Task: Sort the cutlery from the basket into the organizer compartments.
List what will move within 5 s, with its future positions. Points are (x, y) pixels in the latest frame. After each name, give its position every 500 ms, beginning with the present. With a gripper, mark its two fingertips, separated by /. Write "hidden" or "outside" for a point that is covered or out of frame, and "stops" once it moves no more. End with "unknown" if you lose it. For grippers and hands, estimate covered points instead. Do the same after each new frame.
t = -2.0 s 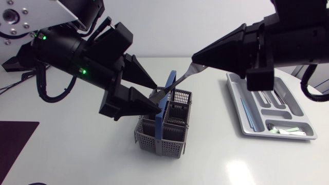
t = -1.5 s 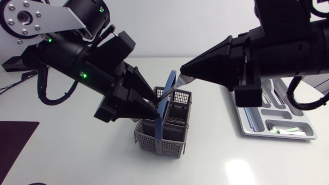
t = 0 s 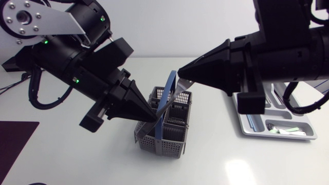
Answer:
metal fork: (172, 98) (171, 79) (169, 60) (168, 45) (168, 46) (166, 43) (179, 38) (215, 38) (264, 58) (283, 73) (280, 83)
robot's left gripper: (154, 125)/(154, 125) (148, 109)/(148, 109) (159, 82)/(159, 82) (161, 74)/(161, 74) (161, 73)/(161, 73) (160, 73)/(160, 73) (149, 60)/(156, 65) (125, 48)/(140, 57) (115, 57)/(132, 68) (112, 56)/(133, 71) (114, 58)/(135, 73)
robot's right gripper: (177, 75)/(178, 74) (184, 61)/(194, 50) (179, 59)/(192, 54) (163, 47)/(176, 46) (161, 46)/(169, 46) (159, 47)/(160, 47) (164, 45)/(165, 45) (214, 37)/(215, 37) (260, 60)/(261, 60) (282, 73)/(282, 73) (279, 83)/(279, 83)

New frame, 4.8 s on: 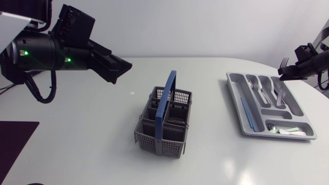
metal fork: (282, 82) (277, 86) (272, 90) (268, 91) (265, 92) stops
gray cutlery basket with blue handle: (164, 119) (164, 119) (164, 119) (164, 119) (164, 119) (164, 119) (164, 119) (161, 118) (159, 118) (159, 112) (159, 108)
robot's left gripper: (112, 57)/(133, 72) (115, 61)/(135, 76) (115, 61)/(135, 76) (113, 69)/(133, 85) (118, 91)/(133, 110) (123, 109)/(126, 113) (137, 151)/(137, 151) (134, 138)/(134, 138) (125, 123)/(125, 123) (131, 108)/(131, 108) (132, 102)/(132, 102)
robot's right gripper: (279, 81)/(280, 81) (274, 89)/(275, 89) (269, 92)/(270, 92) (266, 91)/(271, 91) (245, 82)/(253, 81) (211, 85)/(212, 85) (191, 90)/(191, 90) (187, 95)/(187, 95) (191, 113)/(191, 113) (193, 114)/(193, 114) (190, 110)/(190, 110)

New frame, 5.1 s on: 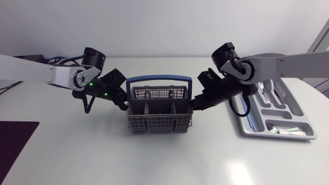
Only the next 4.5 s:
robot's left gripper: (132, 102)/(132, 102) (129, 103)/(129, 103) (131, 105)/(131, 105) (124, 100)/(124, 100) (103, 89)/(107, 93) (75, 78)/(95, 90) (57, 76)/(79, 86) (37, 76)/(66, 84) (29, 91)/(61, 96) (40, 110)/(69, 113)
robot's right gripper: (190, 110)/(190, 110) (192, 108)/(192, 108) (191, 108)/(191, 108) (201, 107)/(201, 107) (218, 97)/(222, 96) (232, 91)/(254, 85) (245, 94)/(271, 86) (256, 96)/(285, 90) (260, 102)/(291, 94) (262, 110)/(294, 106)

